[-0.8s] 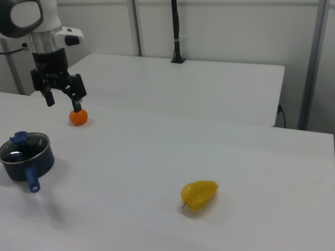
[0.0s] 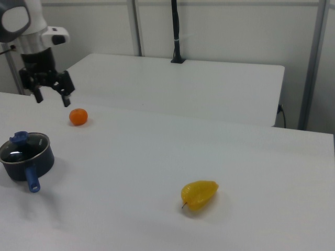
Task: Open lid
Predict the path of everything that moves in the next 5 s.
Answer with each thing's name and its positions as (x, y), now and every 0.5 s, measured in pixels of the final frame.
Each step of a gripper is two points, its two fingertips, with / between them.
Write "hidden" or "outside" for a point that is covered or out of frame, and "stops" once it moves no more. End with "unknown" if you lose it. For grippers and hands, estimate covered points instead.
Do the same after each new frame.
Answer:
glass lid with blue knob: (24, 147) (24, 147) (24, 147) (24, 146) (23, 144) (22, 141) (40, 145) (70, 153) (100, 161) (104, 172) (106, 179)
black robot gripper: (40, 102)/(67, 107) (28, 115)/(54, 119) (16, 128)/(41, 131) (7, 138)/(30, 140) (8, 136)/(27, 138) (9, 135)/(25, 136) (28, 138)/(42, 140) (59, 145)/(72, 148) (90, 152)/(103, 156) (93, 163)/(107, 167) (94, 168)/(110, 174)

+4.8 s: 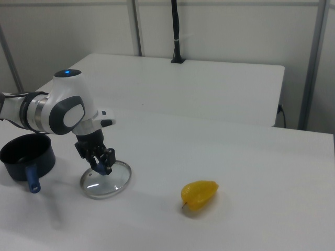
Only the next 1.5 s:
black robot gripper: (95, 169)/(108, 174) (93, 166)/(112, 173) (84, 152)/(107, 158) (70, 130)/(94, 135)

